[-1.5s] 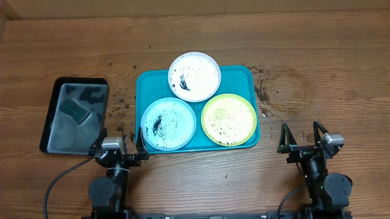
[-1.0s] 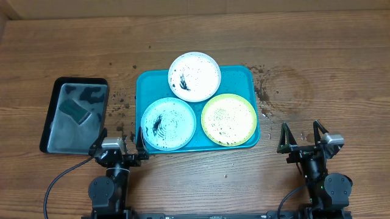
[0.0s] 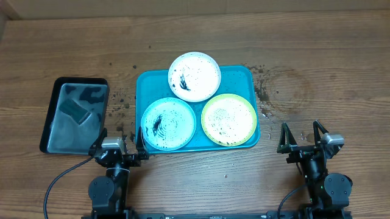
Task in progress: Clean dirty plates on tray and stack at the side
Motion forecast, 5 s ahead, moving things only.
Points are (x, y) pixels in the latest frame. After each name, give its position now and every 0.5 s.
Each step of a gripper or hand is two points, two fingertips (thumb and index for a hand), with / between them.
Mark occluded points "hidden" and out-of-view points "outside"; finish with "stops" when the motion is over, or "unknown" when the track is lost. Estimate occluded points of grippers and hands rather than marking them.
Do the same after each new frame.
small paintbrush: hidden hidden hidden hidden hidden (133, 104) (151, 110) (180, 121) (209, 132) (215, 134) (216, 135)
human hand: outside outside outside outside outside (145, 127)/(154, 122) (160, 129)/(168, 126) (185, 133)/(192, 133) (210, 138)/(216, 140) (216, 139)/(222, 142) (218, 139)/(224, 143)

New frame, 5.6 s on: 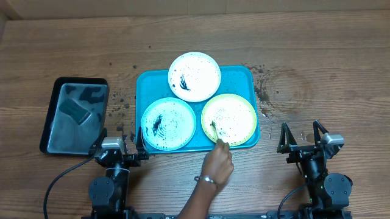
small paintbrush: (216, 134) (218, 135) (227, 127) (227, 119) (225, 114) (224, 111) (228, 113) (230, 116) (230, 117) (232, 119) (229, 117)
human hand: (219, 140)/(225, 144) (222, 139)/(229, 143) (236, 125)/(242, 121) (236, 113)/(242, 106) (234, 106)/(239, 99) (232, 101)/(238, 94) (240, 104)/(246, 98) (243, 108)/(249, 102) stops

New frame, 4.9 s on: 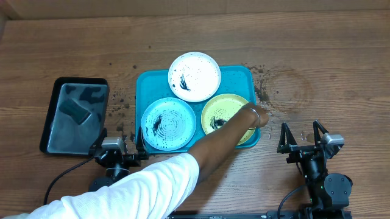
small paintbrush: (232, 120) (217, 106) (202, 92) (79, 75) hidden hidden hidden hidden hidden hidden hidden
human hand: (245, 113)/(250, 106) (230, 100)/(236, 93) (215, 88)/(221, 79) (99, 69)/(102, 57) outside outside outside outside outside outside outside

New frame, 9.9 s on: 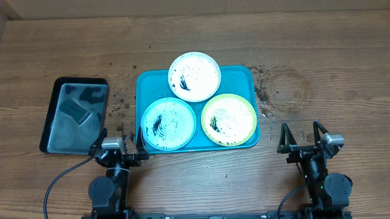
robot's left gripper: (106, 129)/(138, 128) (106, 129)/(138, 128) (106, 129)/(138, 128) (106, 129)/(138, 128) (111, 128)/(142, 127) (111, 118)/(148, 133) (77, 96)/(120, 96) (57, 83)/(95, 74) (47, 107)/(71, 84) (60, 121)/(81, 99) (74, 130)/(92, 112)

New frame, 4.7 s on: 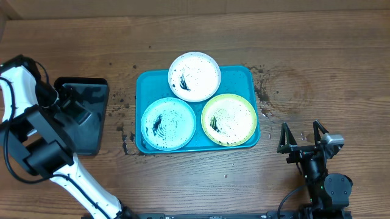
robot's left gripper: (66, 125)/(84, 106) (75, 128)/(91, 113) (83, 119)/(83, 119) (67, 120)/(87, 101) (62, 112)/(78, 98) (70, 109)/(74, 105) (75, 118)/(82, 112) (69, 125)/(89, 107) (82, 119)/(83, 118) (70, 122)/(90, 104) (68, 109)/(79, 99)

